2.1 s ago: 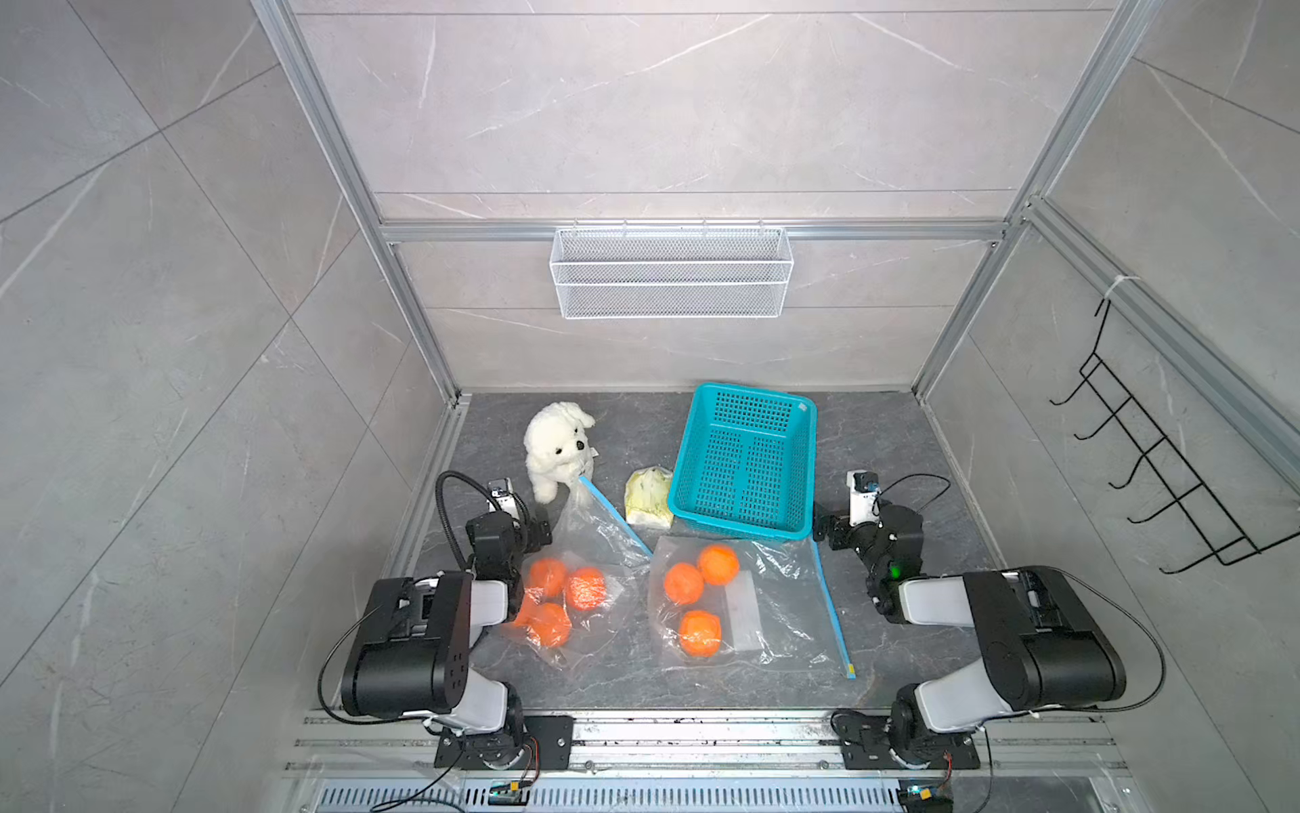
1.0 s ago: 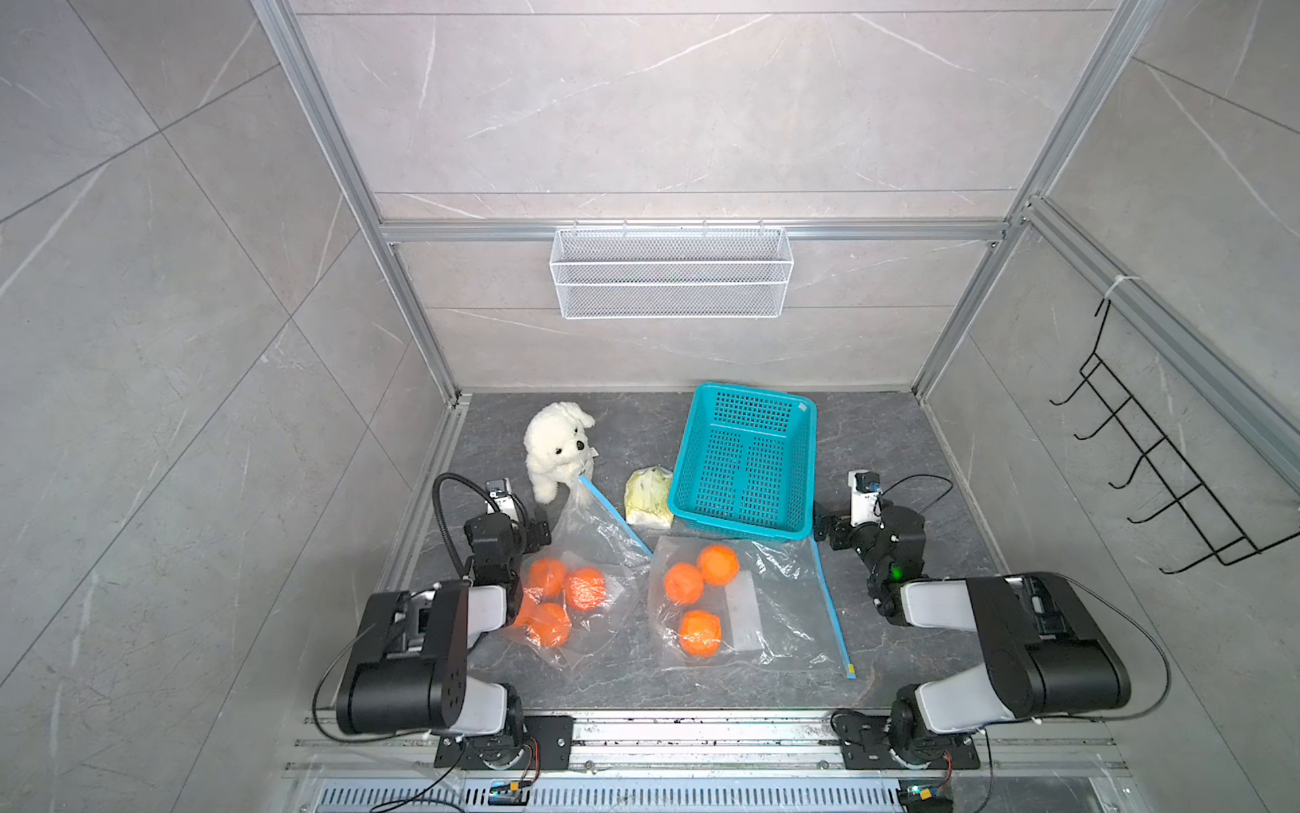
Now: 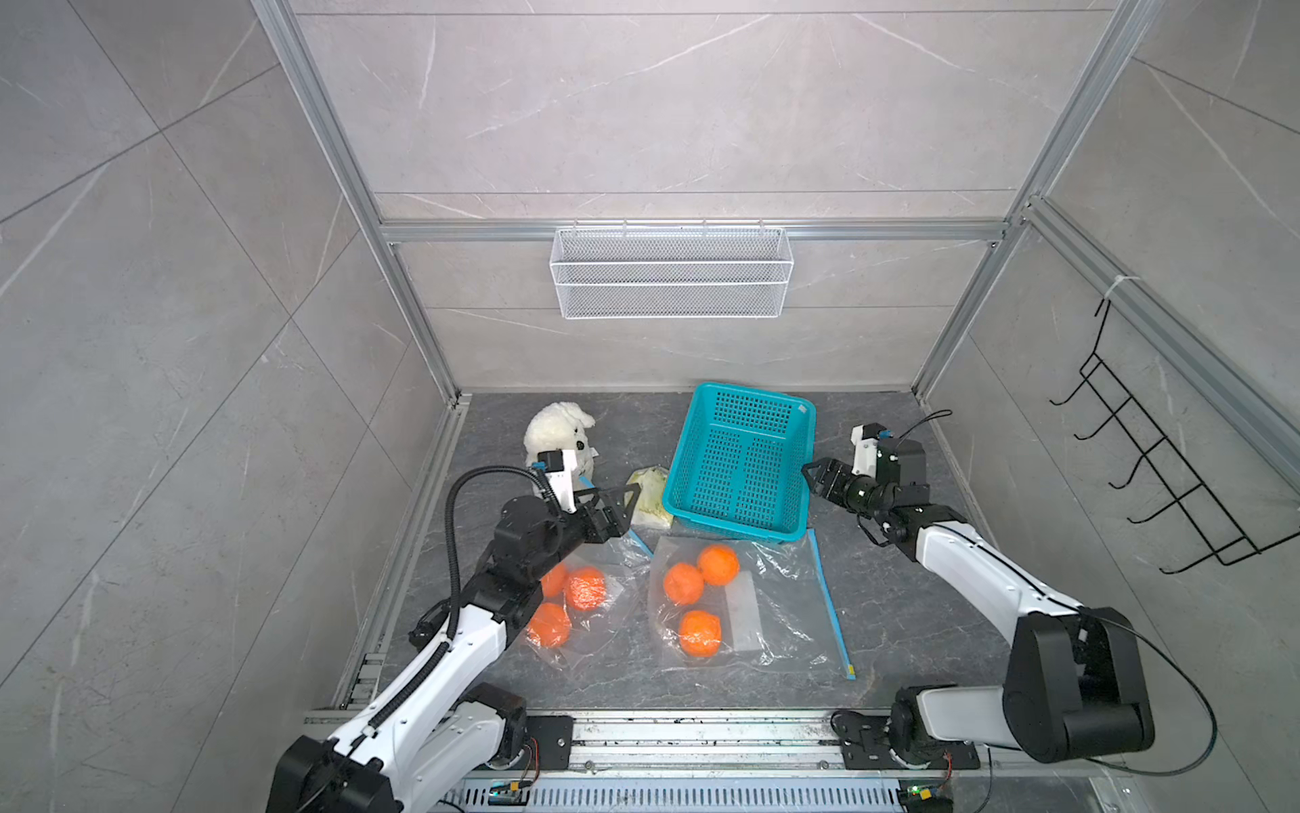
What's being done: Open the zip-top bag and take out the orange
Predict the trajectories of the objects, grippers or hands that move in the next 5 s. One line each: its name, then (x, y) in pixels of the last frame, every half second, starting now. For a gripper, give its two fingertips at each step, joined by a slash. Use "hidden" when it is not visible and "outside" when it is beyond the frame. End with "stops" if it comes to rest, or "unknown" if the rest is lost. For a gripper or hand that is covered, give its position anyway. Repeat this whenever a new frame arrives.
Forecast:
clear zip-top bag with three oranges and white label: (739, 604) (739, 604) (740, 604) (741, 604) (738, 603) (717, 600) (691, 596) stops
teal plastic basket: (741, 461) (743, 461) (758, 461) (778, 461) stops
robot's left gripper: (601, 489)/(637, 487) (649, 478)/(674, 474) (701, 502)/(721, 502) (697, 501)/(738, 500) (637, 543)/(674, 540) (634, 525)/(635, 525) (611, 507)/(645, 507) (716, 583)/(750, 617) (735, 604)/(764, 625) (747, 617)/(758, 623) (724, 575)/(725, 575)
robot's right gripper: (802, 469)/(828, 480) (785, 496)/(814, 503) (808, 499)/(840, 505) (827, 502)/(862, 510) (791, 523)/(828, 521) (796, 574)/(833, 574) (774, 589)/(812, 588) (785, 576)/(826, 577) (800, 575)/(844, 578) (799, 576)/(843, 579) (766, 559)/(805, 548)

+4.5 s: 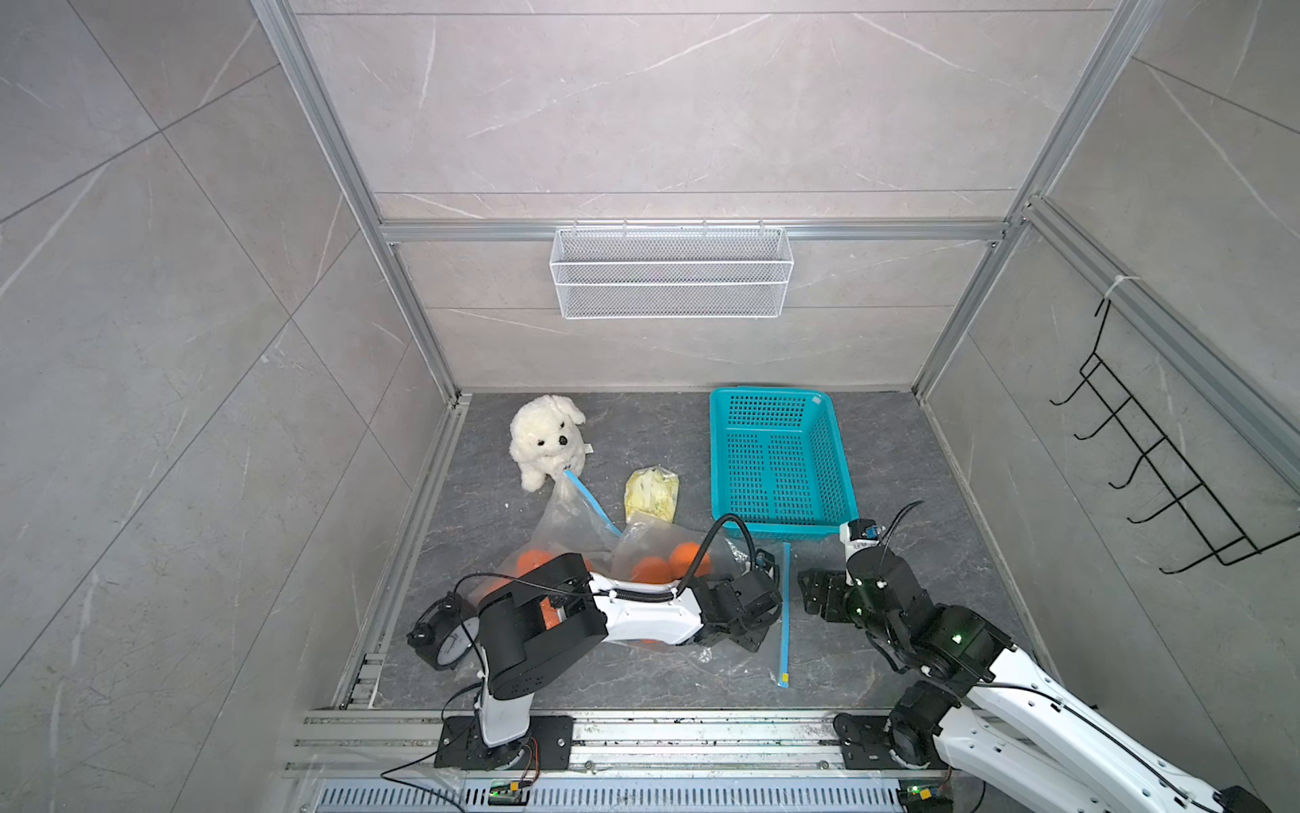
clear zip-top bag with three oranges and white label: (695, 596) (697, 597) (699, 599) (695, 598) (690, 589) (682, 573) (681, 565) (671, 562) (657, 560) (645, 558) (637, 556)
robot's left gripper: (747, 617)/(758, 623) (724, 575)/(725, 575) (688, 573)/(689, 573) (666, 578)/(668, 578) (667, 571)/(668, 571) (645, 548)/(674, 564) (672, 549)/(712, 589) (709, 540)/(742, 572) (668, 541)/(669, 542) (649, 534)/(650, 535) (658, 539)/(658, 539)
robot's right gripper: (799, 576)/(843, 579) (766, 559)/(805, 548) (764, 588)/(801, 583) (754, 574)/(791, 573) (734, 573)/(738, 572) (675, 525)/(680, 524) (681, 503)/(683, 503) (680, 502)/(682, 502) (702, 484)/(722, 479) (676, 522)/(695, 469) (660, 545)/(667, 498)

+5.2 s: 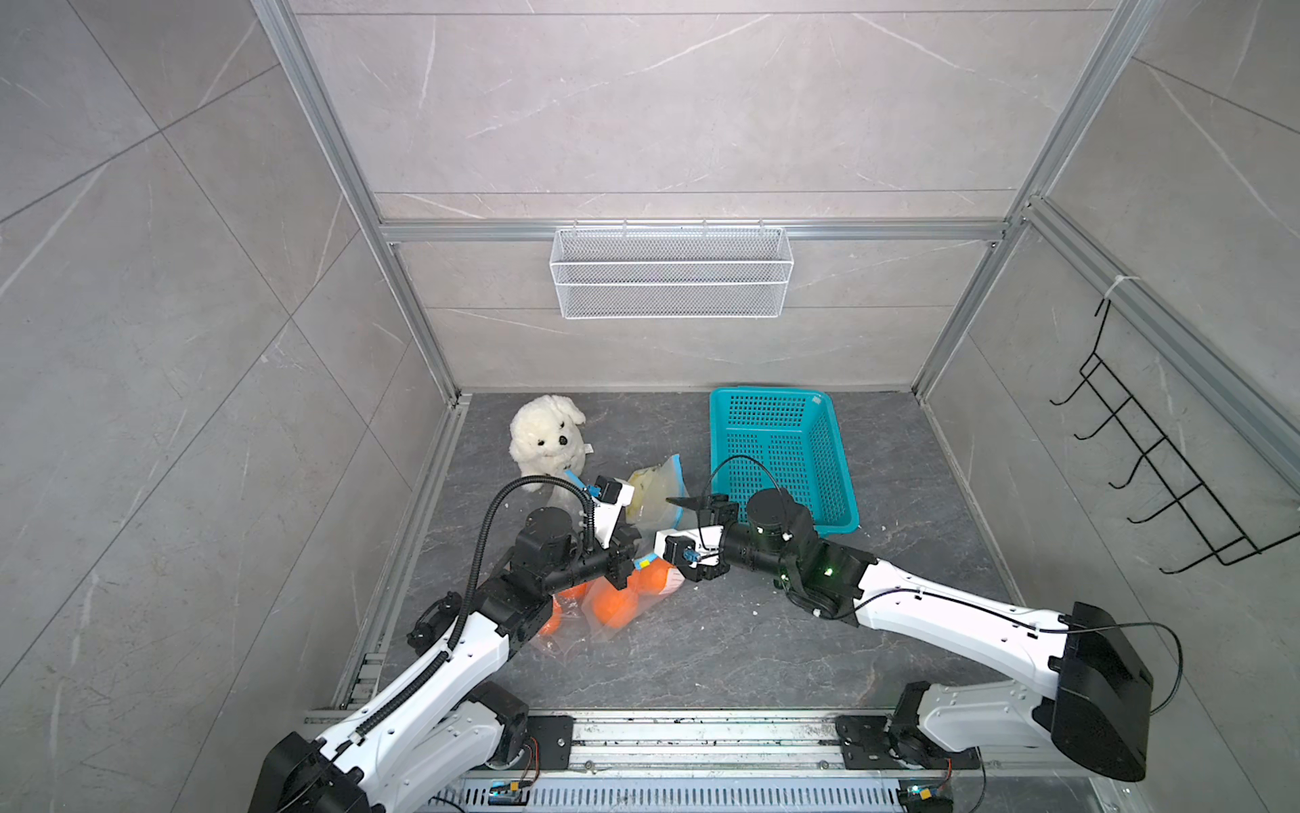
robot's left gripper: (660, 535)/(661, 536) (658, 531)/(659, 532) (657, 530)/(658, 531) (646, 514)/(650, 516) (606, 486)/(645, 508) (643, 491)/(669, 513) (661, 500)/(662, 501) stops
robot's right gripper: (661, 546)/(667, 500) (659, 533)/(663, 511) (648, 530)/(650, 513) (657, 497)/(657, 495) (659, 492)/(659, 490) (666, 504)/(667, 503) (670, 511)/(674, 485) (655, 513)/(657, 495) (653, 501)/(654, 491) stops

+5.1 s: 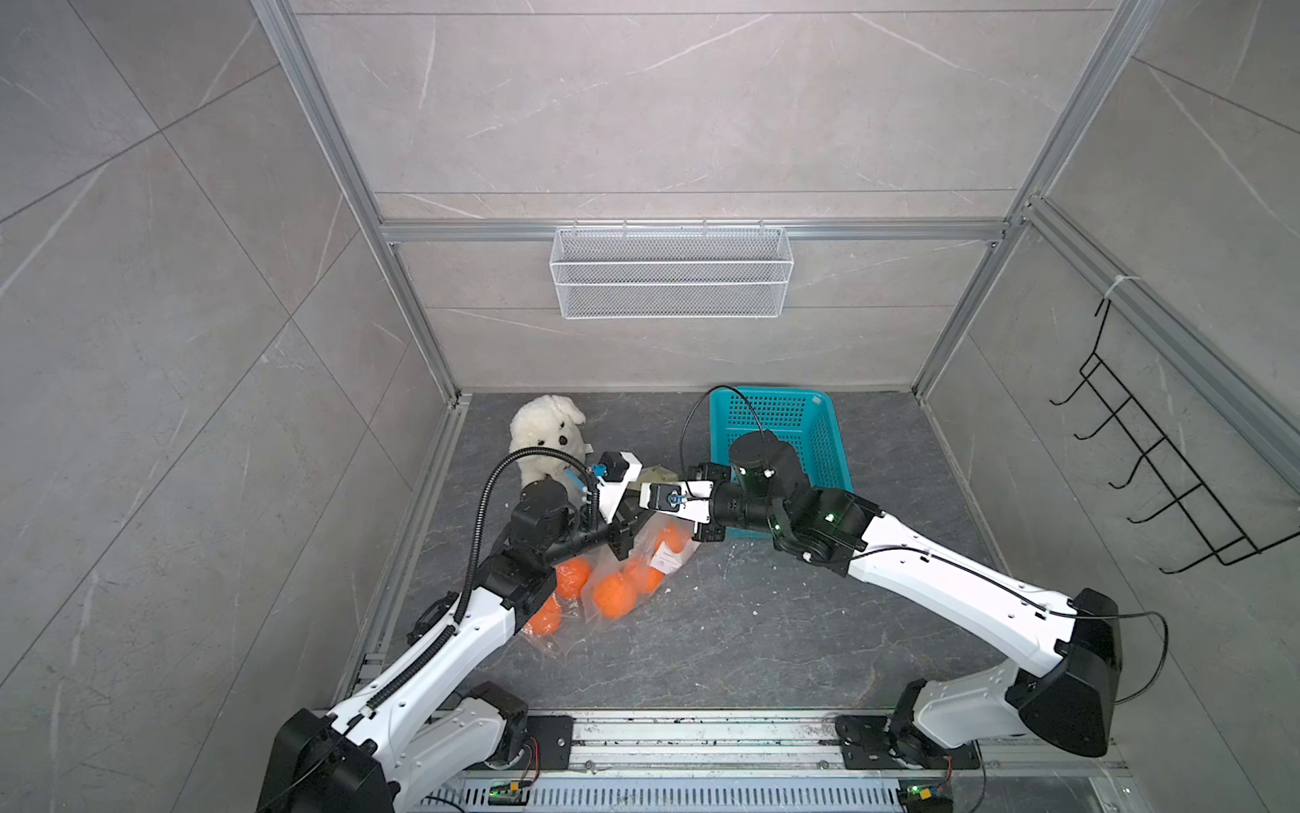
clear zip-top bag with three oranges and white label: (642, 555) (642, 553) (644, 545) (641, 541) (641, 537) (652, 530) (658, 545) (660, 555) (658, 561) stops
robot's left gripper: (664, 498)/(667, 501) (662, 498)/(662, 499) (641, 487)/(642, 487) (625, 493)/(625, 494) (621, 497)/(622, 497) (619, 493)/(637, 501) (645, 468)/(673, 481) (680, 494)/(681, 494) (684, 514)/(685, 514) (687, 512)/(687, 512) (674, 510)/(675, 510)
robot's right gripper: (655, 498)/(656, 493) (659, 490)/(660, 485) (674, 465)/(676, 461) (687, 447)/(689, 443) (690, 433)/(693, 430) (699, 427)/(701, 424) (701, 446)/(704, 443) (716, 468)/(719, 465) (694, 503)/(700, 495) (659, 545)/(672, 526) (694, 566)/(699, 559)

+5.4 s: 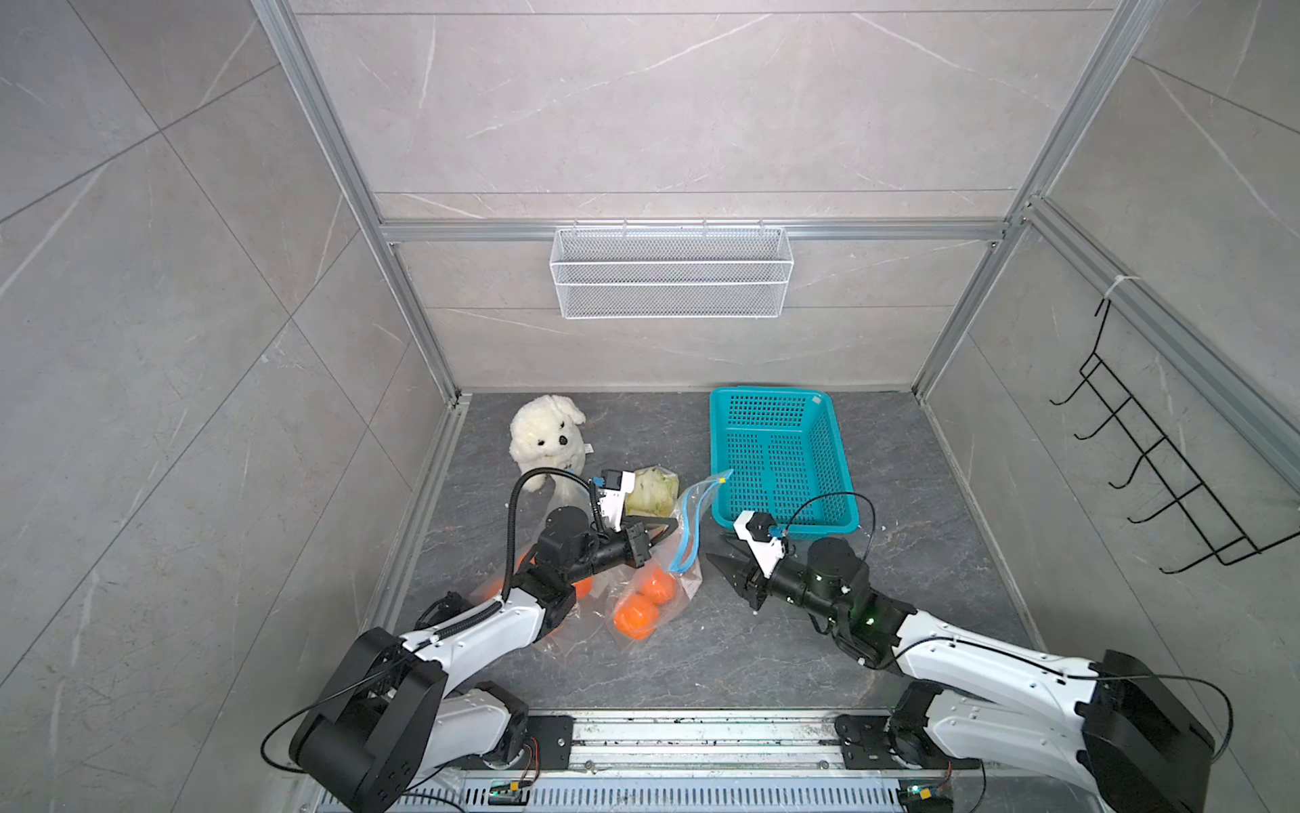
robot's left gripper: (678, 525)/(678, 525) (692, 530)/(692, 530) (688, 528)/(688, 528) (690, 531)/(690, 531) (677, 530)/(677, 531) (676, 525)/(677, 525) (618, 513)/(645, 510) (655, 534)/(661, 533) (669, 531)/(670, 531) (641, 542)/(669, 539) (651, 554)/(652, 554)
robot's right gripper: (707, 554)/(719, 536) (690, 550)/(693, 545) (700, 558)/(703, 555) (698, 547)/(704, 537) (665, 542)/(667, 538) (673, 567)/(678, 555) (655, 551)/(660, 540) (691, 555)/(697, 545) (690, 533)/(696, 524) (688, 530)/(707, 508) (674, 532)/(689, 510)

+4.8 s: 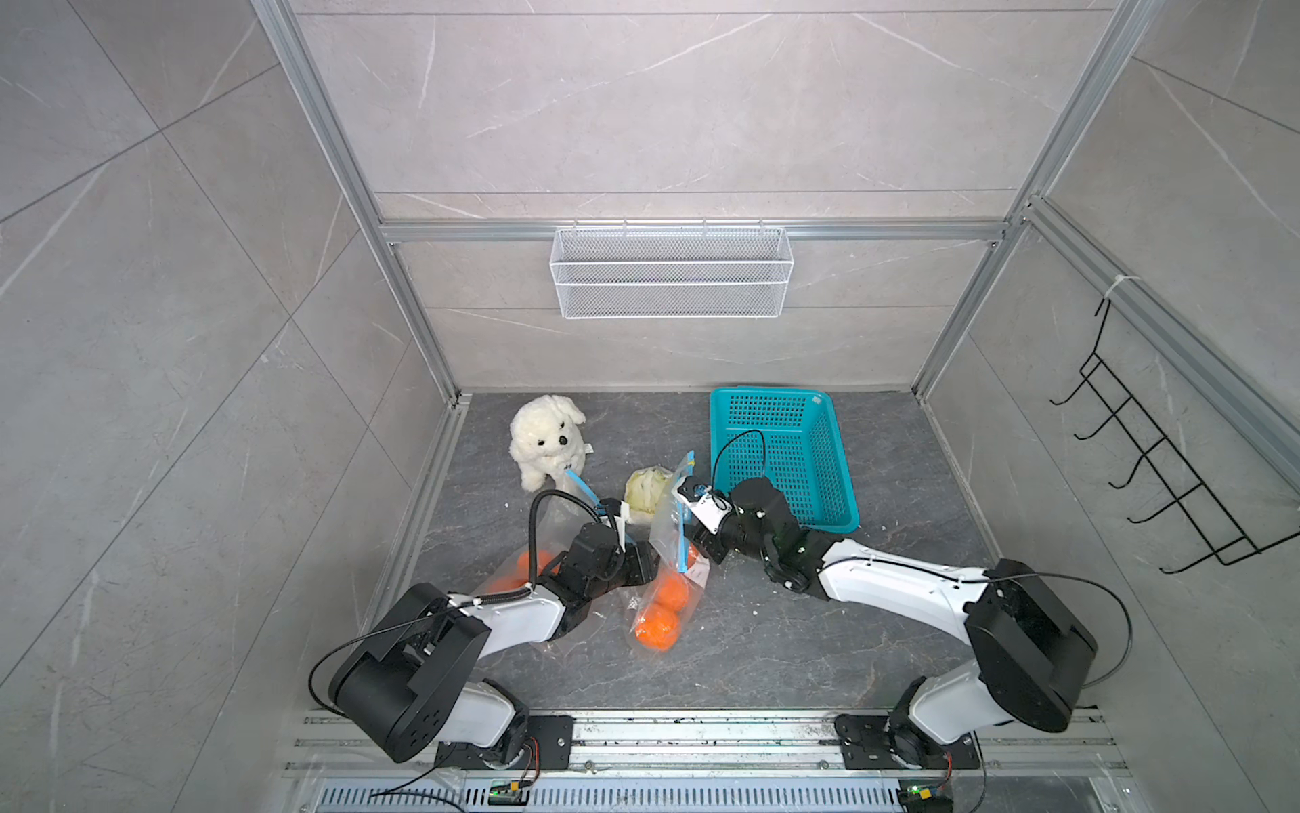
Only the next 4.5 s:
clear zip-top bag with three oranges and white label: (668, 567) (664, 567) (662, 571) (666, 577) (664, 573) (661, 570) (657, 572) (653, 574) (647, 573) (641, 567)
robot's left gripper: (643, 554)/(664, 552) (654, 532)/(655, 532) (631, 558)/(648, 557) (643, 580)/(644, 579) (627, 527)/(628, 527) (617, 517)/(617, 517) stops
robot's right gripper: (675, 525)/(690, 503) (670, 540)/(683, 520) (664, 544)/(679, 527) (684, 544)/(684, 543) (714, 562)/(715, 561) (715, 578)/(716, 577) (709, 586)/(721, 572) (692, 564)/(695, 558) (669, 576)/(675, 560) (659, 554)/(673, 530)

